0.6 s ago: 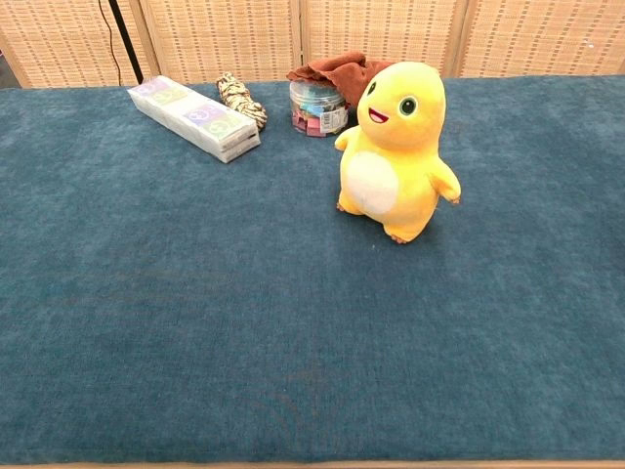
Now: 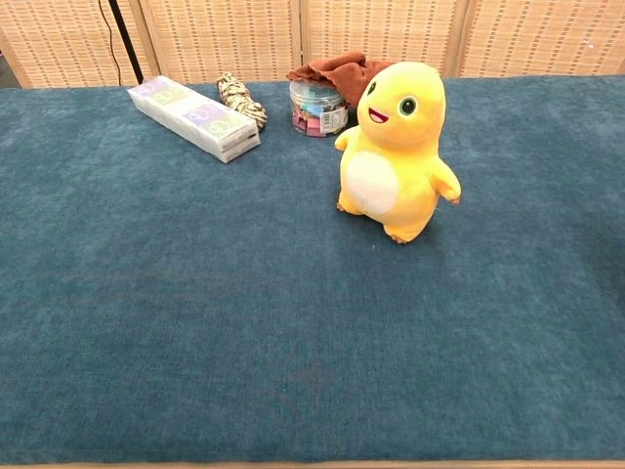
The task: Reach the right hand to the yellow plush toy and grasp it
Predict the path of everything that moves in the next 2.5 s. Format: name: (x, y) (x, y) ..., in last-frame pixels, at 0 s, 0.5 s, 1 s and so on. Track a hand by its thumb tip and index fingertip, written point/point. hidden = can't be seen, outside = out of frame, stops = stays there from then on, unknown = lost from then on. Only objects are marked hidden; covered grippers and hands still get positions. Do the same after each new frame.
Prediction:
robot hand: outside (512, 207)/(516, 152) (452, 215)/(461, 176) (427, 209)/(442, 183) (423, 203)/(444, 182) (431, 198)/(450, 184)

